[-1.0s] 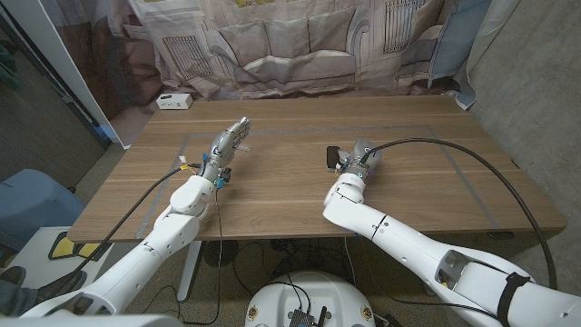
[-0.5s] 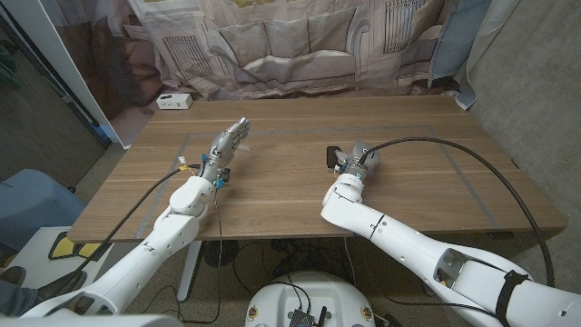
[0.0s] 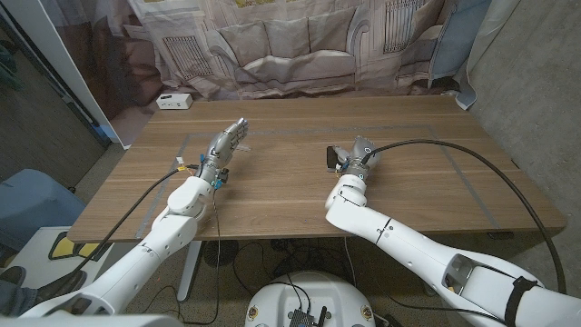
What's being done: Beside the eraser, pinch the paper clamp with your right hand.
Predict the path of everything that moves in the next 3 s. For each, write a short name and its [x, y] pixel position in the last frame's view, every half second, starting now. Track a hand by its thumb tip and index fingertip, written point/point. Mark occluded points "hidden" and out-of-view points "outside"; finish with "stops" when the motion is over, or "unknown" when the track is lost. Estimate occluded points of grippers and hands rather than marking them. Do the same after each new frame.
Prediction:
left robot hand: [249, 150]/[246, 121] [250, 150]/[249, 120] [251, 150]/[251, 120] [252, 149]/[254, 119] [252, 146]/[259, 117] [253, 144]/[264, 115] [256, 144]/[267, 117]
right robot hand: [335, 148]/[358, 139] [334, 144]/[355, 135] [334, 140]/[352, 131] [335, 136]/[349, 128] [342, 136]/[348, 125] [350, 135]/[347, 122] [351, 130]/[354, 117]

